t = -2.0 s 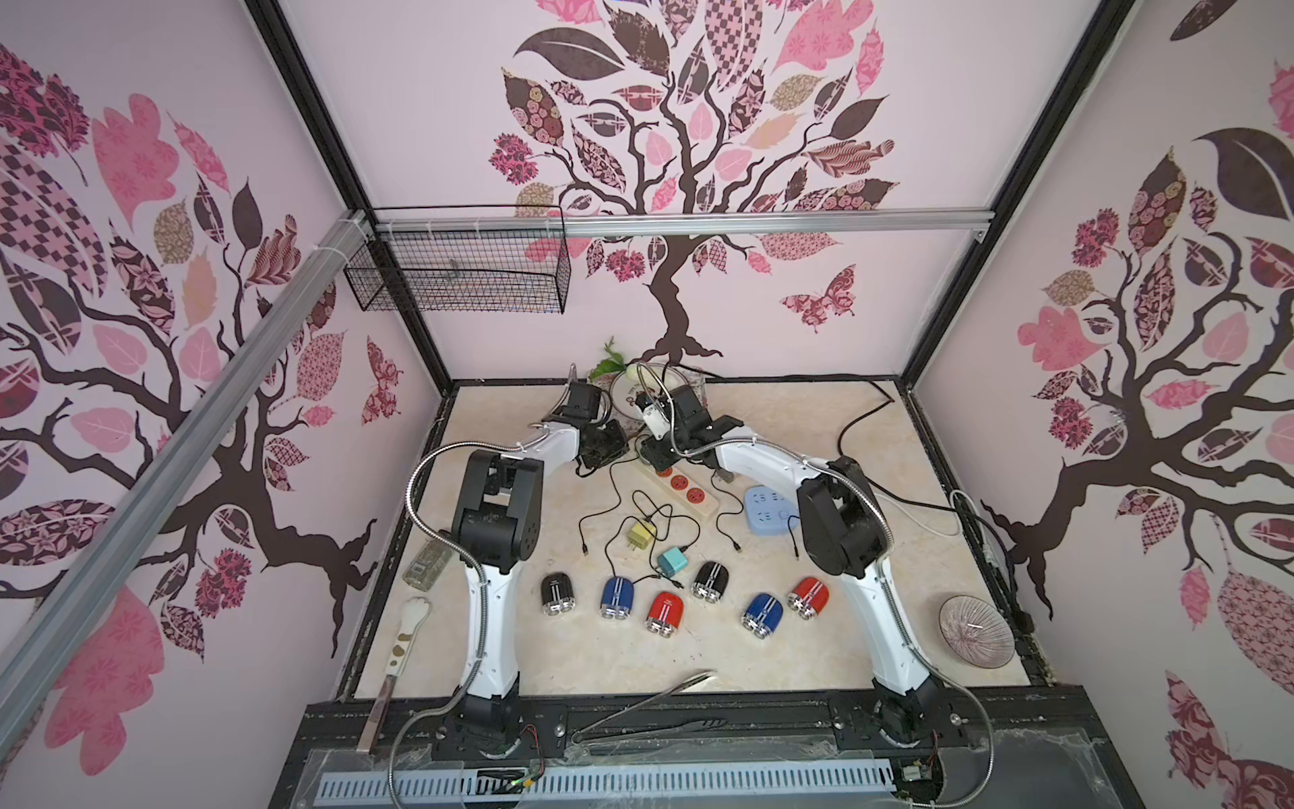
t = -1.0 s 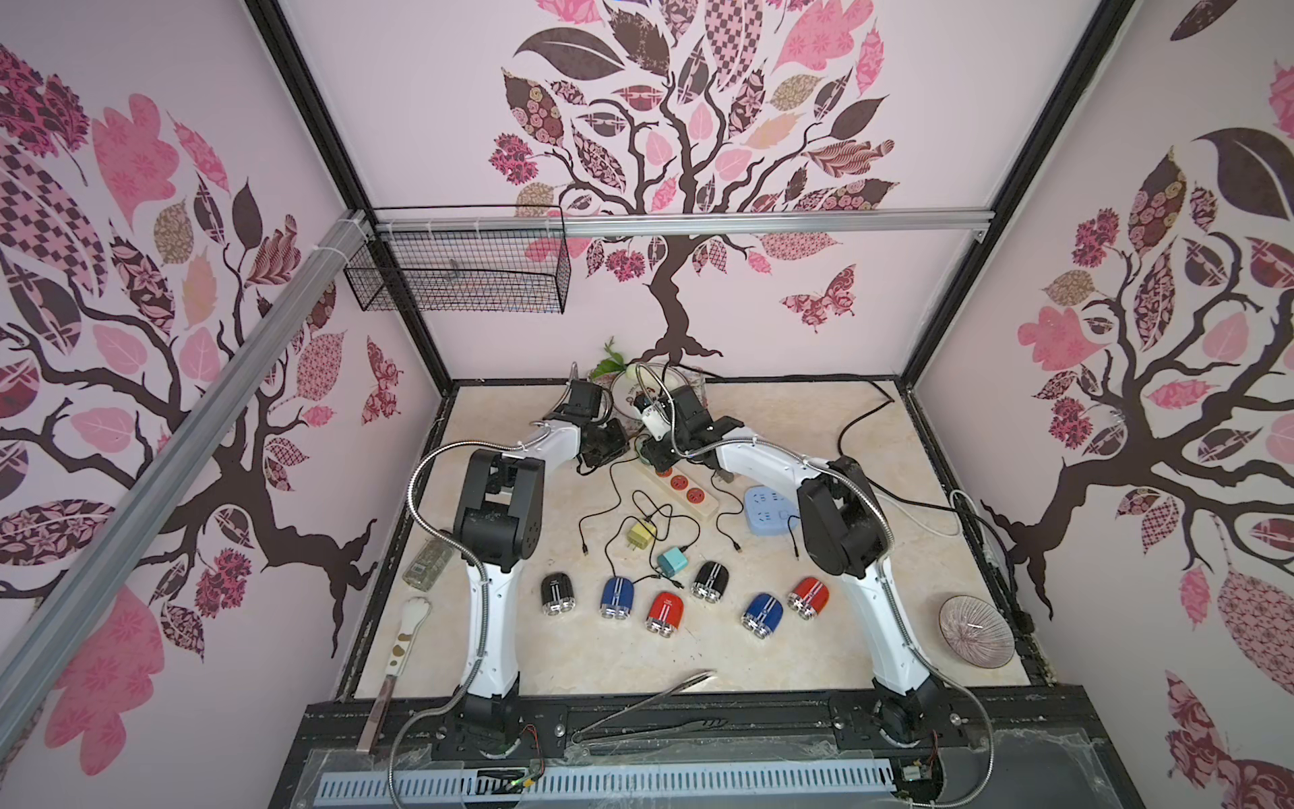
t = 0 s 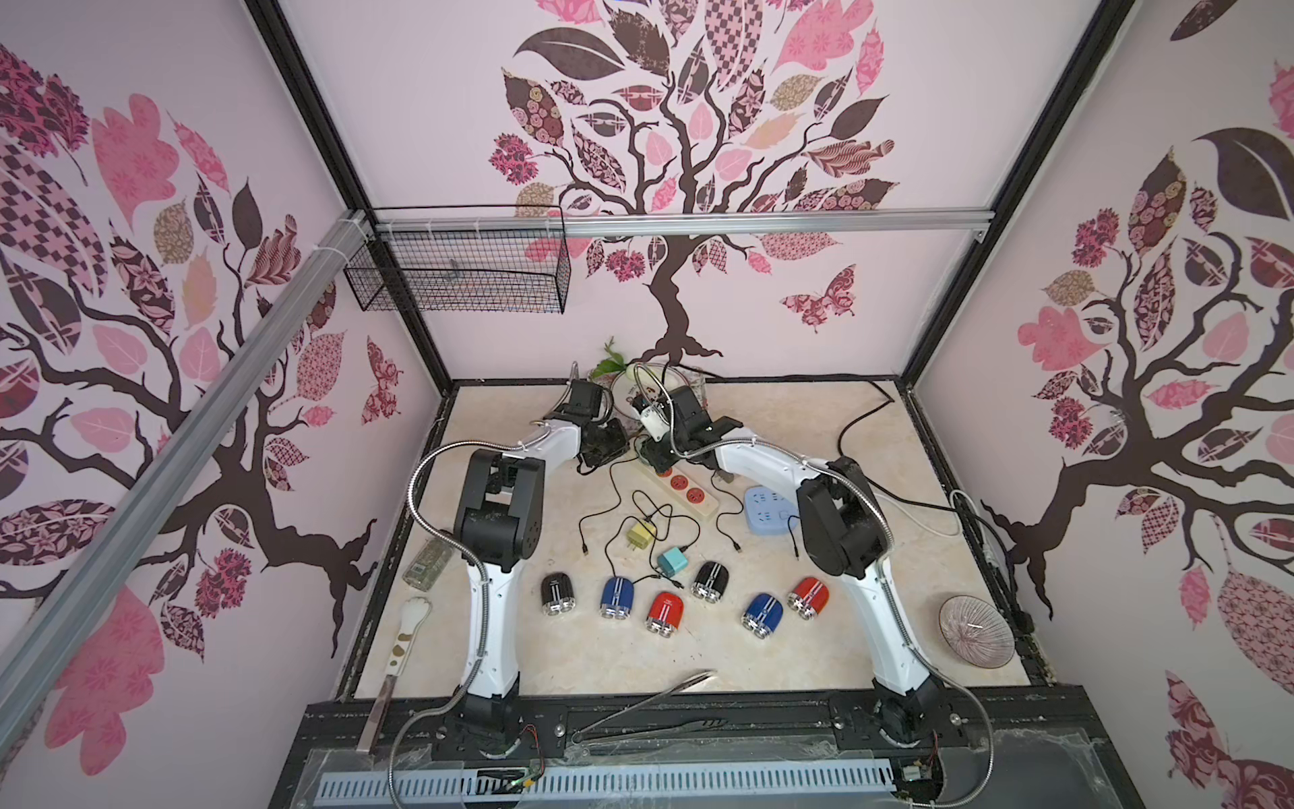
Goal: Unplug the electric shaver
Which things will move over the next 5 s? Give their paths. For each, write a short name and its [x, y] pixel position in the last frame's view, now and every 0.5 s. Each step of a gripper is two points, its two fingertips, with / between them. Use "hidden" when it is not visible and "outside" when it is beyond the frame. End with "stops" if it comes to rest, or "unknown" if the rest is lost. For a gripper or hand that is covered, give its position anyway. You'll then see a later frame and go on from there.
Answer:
green plug adapter: [647, 449] [647, 449] [647, 449] [646, 450] [645, 451] [646, 444] [648, 438] [639, 446] [606, 453] [597, 477] [592, 494]
left gripper: [629, 439]/[621, 453] [629, 439]/[621, 453] [629, 439]/[621, 453] [629, 439]/[621, 453] [630, 439]/[622, 453] [632, 441]/[624, 455] [632, 445]/[622, 460] [613, 440]/[609, 456] [576, 429]/[582, 447] [557, 446]/[564, 464] [550, 459]/[560, 477]
right gripper: [643, 455]/[653, 445] [643, 455]/[653, 445] [643, 455]/[653, 445] [642, 455]/[652, 446] [641, 455]/[651, 447] [641, 448]/[652, 439] [643, 443]/[654, 432] [636, 452]/[645, 440] [605, 457]/[612, 444] [598, 477]/[600, 464] [594, 491]/[594, 479]

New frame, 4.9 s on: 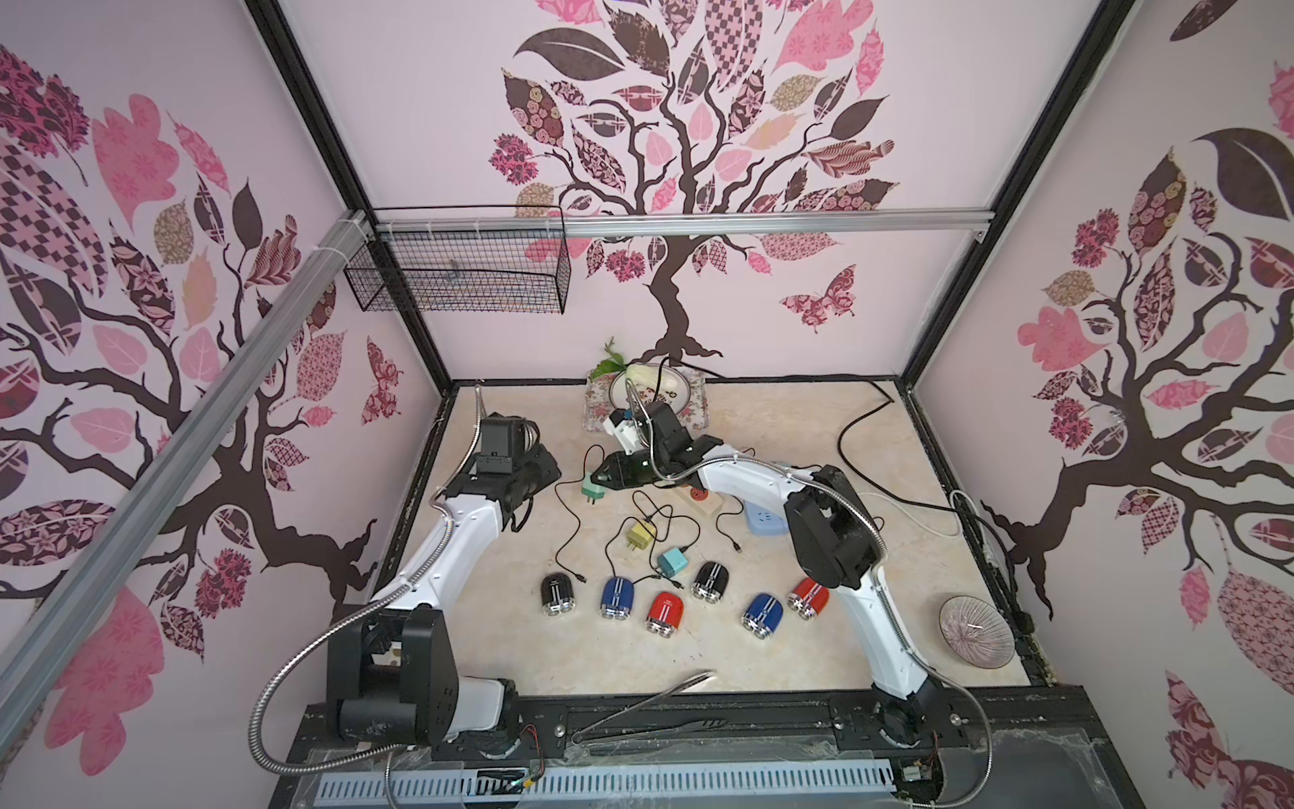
left gripper: [550, 457]/[558, 475] [552, 463]/[564, 481] [553, 461]/[566, 480] [554, 459]/[570, 479] [560, 459]/[576, 481] [563, 458]/[579, 480] [566, 457]/[582, 479] [566, 449]/[581, 476] [559, 456]/[570, 487] [546, 467]/[556, 499] [542, 472]/[551, 505]
right gripper: [594, 487]/[594, 475] [594, 501]/[593, 490] [598, 505]/[594, 495] [604, 508]/[598, 498] [620, 494]/[614, 484] [667, 478]/[659, 465] [717, 462]/[706, 446] [769, 455]/[765, 434] [791, 478]/[792, 450] [802, 496]/[806, 465] [806, 505]/[810, 473]

